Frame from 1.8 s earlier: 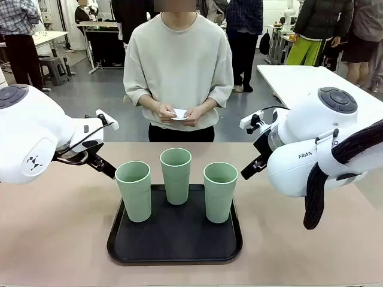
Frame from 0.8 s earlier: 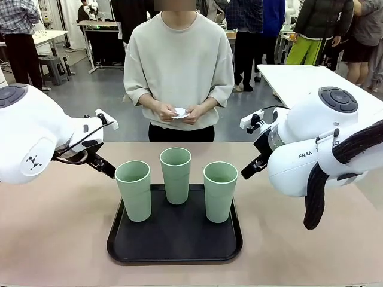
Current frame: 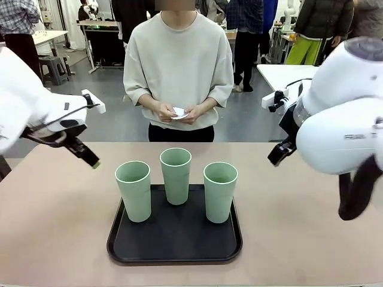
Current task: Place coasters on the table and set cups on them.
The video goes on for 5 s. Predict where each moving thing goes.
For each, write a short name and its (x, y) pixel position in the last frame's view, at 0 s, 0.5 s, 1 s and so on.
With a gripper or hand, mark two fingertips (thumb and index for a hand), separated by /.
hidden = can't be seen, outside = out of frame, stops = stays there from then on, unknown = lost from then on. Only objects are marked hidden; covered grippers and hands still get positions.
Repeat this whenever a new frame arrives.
stack of white paper coasters: (179, 113) (179, 113) (178, 113) (178, 113) (179, 114) (180, 116) (181, 118) (188, 117) (194, 116) (191, 115) (180, 119)
hand on the left: (175, 111)/(177, 115) (175, 111)/(178, 115) (174, 111)/(177, 115) (174, 111)/(177, 115) (174, 112)/(175, 116) (174, 114)/(173, 118) (175, 116)/(172, 120) (171, 132)/(167, 137) (169, 148)/(163, 153) (172, 148)/(165, 154) (168, 135)/(163, 141)
hand on the right: (184, 111)/(181, 119) (184, 111)/(181, 119) (184, 111)/(180, 119) (183, 111)/(180, 119) (184, 113)/(182, 120) (186, 115)/(184, 122) (188, 117)/(186, 123) (195, 116)/(193, 122) (202, 114)/(199, 121) (199, 114)/(195, 120) (184, 118)/(184, 124)
robot's left gripper: (97, 165)/(78, 150) (54, 185)/(34, 165) (69, 174)/(51, 165) (41, 144)/(36, 162) (12, 149)/(6, 171) (11, 150)/(4, 172) (8, 149)/outside (8, 150)/outside (8, 150)/outside (8, 153)/(1, 173) (14, 170)/(23, 167)
robot's right gripper: (296, 148)/(273, 163) (320, 169)/(293, 194) (313, 157)/(285, 170) (364, 130)/(346, 111) outside outside outside stops

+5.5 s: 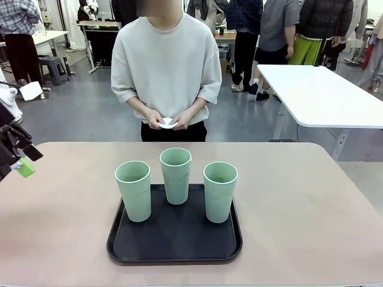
stack of white paper coasters: (168, 123) (168, 124) (169, 123) (177, 119) (183, 119) stops
hand on the left: (164, 123)/(161, 127) (164, 124)/(162, 128) (165, 121)/(163, 126) (172, 119)/(172, 123) (177, 118)/(177, 123) stops
hand on the right: (170, 123)/(173, 128) (170, 124)/(173, 129) (171, 122)/(174, 127) (179, 119)/(181, 124) (182, 118)/(185, 123) stops
robot's left gripper: (31, 174)/(39, 159) (28, 178)/(41, 163) (40, 185)/(63, 166) (67, 188)/(79, 167) (67, 188)/(78, 167) (72, 195)/(84, 171) (85, 195)/(94, 172) (96, 199)/(107, 176) (104, 196)/(115, 174) (106, 205)/(117, 183) (109, 207)/(120, 186)

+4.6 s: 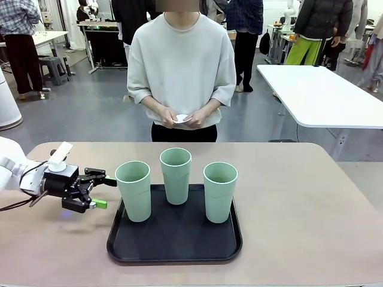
light green cup: (135, 191) (135, 191) (135, 191) (136, 191) (139, 192) (140, 193) (142, 192) (142, 191) (132, 152) (128, 128) (129, 127)
robot's left gripper: (106, 206)/(117, 184) (111, 208)/(122, 186) (116, 207)/(127, 186) (125, 209)/(136, 187) (134, 211)/(146, 189) (137, 212)/(149, 191) (148, 204)/(151, 198) (148, 203)/(151, 197) (131, 179)/(142, 161) (131, 144)/(139, 128) (131, 145)/(139, 129)

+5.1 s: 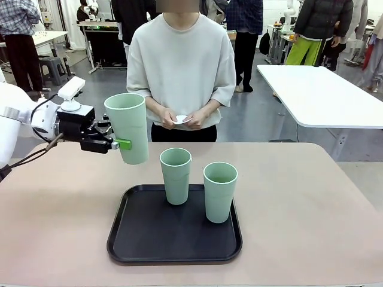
light green cup: (129, 127) (141, 100) (150, 105) (151, 111) (160, 119) (163, 121) (163, 121) (165, 124) (172, 130) (176, 134) (180, 136)
robot's left gripper: (132, 144)/(140, 128) (146, 115)/(150, 103) (153, 117)/(156, 107) (153, 122)/(158, 113) (162, 130)/(166, 121) (164, 133)/(168, 123) (164, 133)/(168, 123) (167, 134)/(171, 124) (172, 143)/(176, 132) (177, 147)/(180, 135) (180, 149)/(183, 138)

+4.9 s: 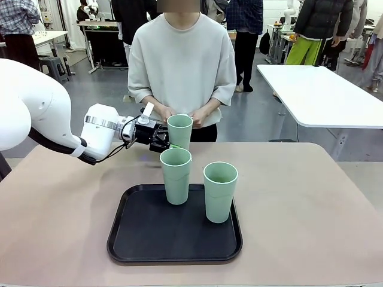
robot's left gripper: (179, 149)/(182, 138) (181, 149)/(184, 138) (181, 150)/(184, 139) (180, 151)/(184, 140) (180, 151)/(184, 140) (180, 151)/(183, 140) (177, 151)/(182, 140) (176, 150)/(180, 139) (171, 148)/(176, 137) (162, 144)/(166, 133) (152, 145)/(155, 134)

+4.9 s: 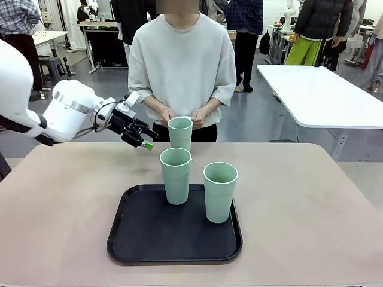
robot's left gripper: (152, 148)/(156, 137) (146, 137)/(143, 121) (134, 136)/(124, 120) (139, 133)/(126, 120) (139, 134)/(126, 120) (112, 122)/(99, 130) (27, 97)/(30, 119) outside/(7, 137) outside outside outside

